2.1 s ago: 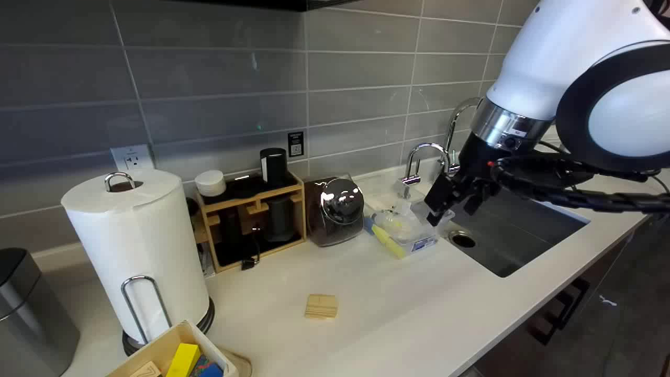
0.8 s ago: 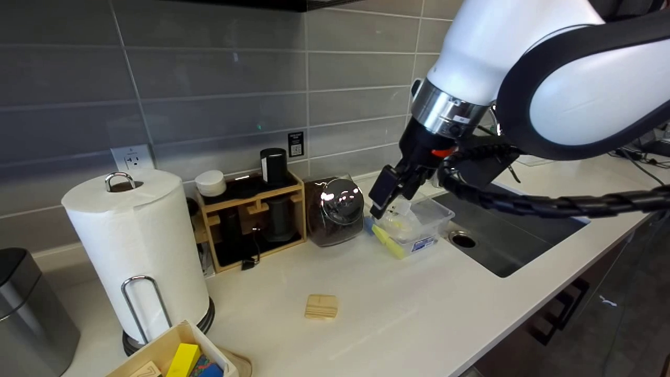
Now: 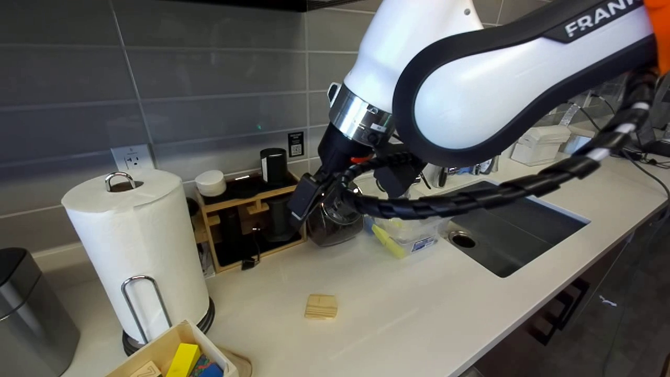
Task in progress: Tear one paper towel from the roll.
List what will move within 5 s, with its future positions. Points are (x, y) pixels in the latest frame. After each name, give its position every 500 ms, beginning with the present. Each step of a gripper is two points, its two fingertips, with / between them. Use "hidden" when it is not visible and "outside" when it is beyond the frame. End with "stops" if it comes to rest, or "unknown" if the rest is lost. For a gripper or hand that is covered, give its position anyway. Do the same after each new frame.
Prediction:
gripper: (325, 203)/(297, 225) (311, 194)/(281, 212) (263, 205)/(216, 210) (251, 209)/(201, 212) (228, 210)/(173, 205) (208, 213)/(149, 201) (190, 218)/(130, 202) (180, 220)/(119, 204) (170, 222)/(121, 210) (174, 221)/(122, 207) (168, 225)/(115, 211)

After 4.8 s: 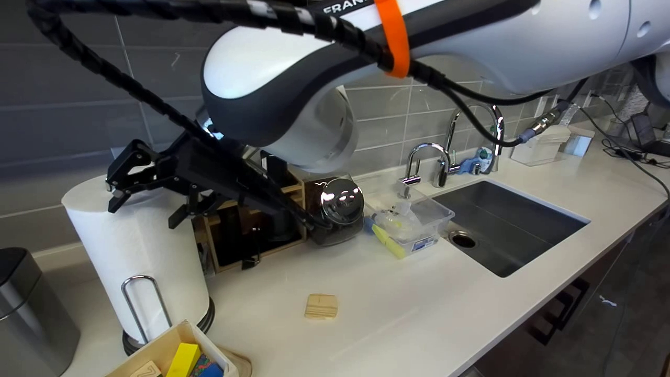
white paper towel sheet: (174, 262) (174, 262) (174, 262) (175, 262) (179, 266) (184, 283) (190, 299) (190, 306) (187, 313) stops
paper towel roll on metal holder: (146, 262) (146, 262) (146, 262) (146, 262) (147, 262) (161, 265) (175, 268) (177, 269) (180, 271) stops
gripper: (170, 222)/(115, 208) (177, 228)/(128, 215) (187, 227)/(136, 214) (176, 228)/(147, 220) (162, 225)/(161, 224) (164, 264)/(163, 264) (174, 300)/(173, 300) (181, 315)/(180, 315) (182, 335)/(182, 335) (192, 355)/(192, 355) (194, 345)/(194, 345)

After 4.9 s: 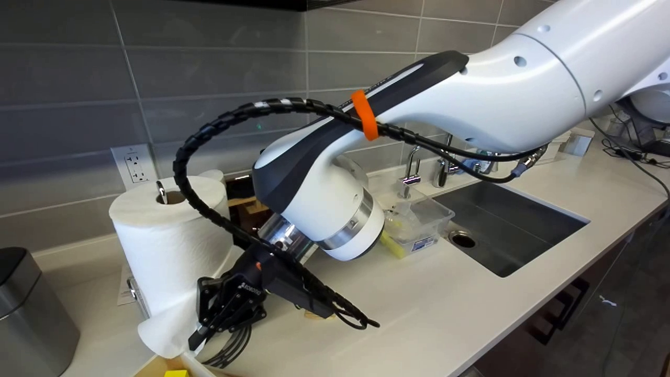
white paper towel sheet: (192, 316) (190, 308) (192, 308) (193, 312) (206, 314) (219, 319) (232, 323) (245, 331) (276, 320) (299, 321) (315, 328)
gripper: (195, 347)/(194, 347) (189, 324)/(189, 324) (193, 327)/(192, 327) (186, 350)/(185, 349) (201, 346)/(201, 345) (240, 346)/(240, 345) (267, 343)/(267, 343) (285, 364)/(285, 363) (320, 358)/(320, 357) (362, 329)/(362, 329) (394, 338)/(393, 337)

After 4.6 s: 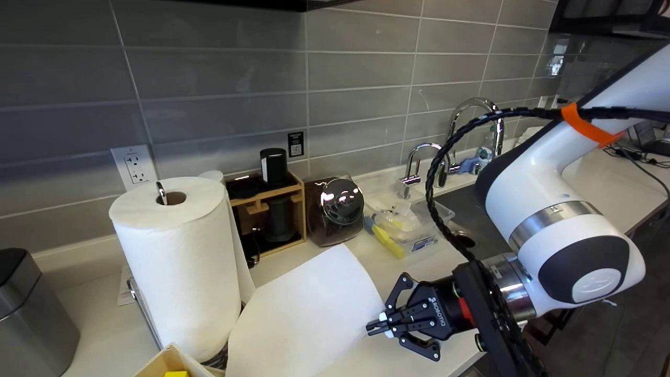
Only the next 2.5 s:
white paper towel sheet: (304, 322) (318, 330) (332, 339) (347, 343) (364, 329) (382, 315)
gripper: (368, 332)/(367, 332) (395, 333)/(395, 333) (399, 336)/(398, 335) (399, 337)/(399, 336) (433, 317)/(433, 316) (437, 302)/(431, 293)

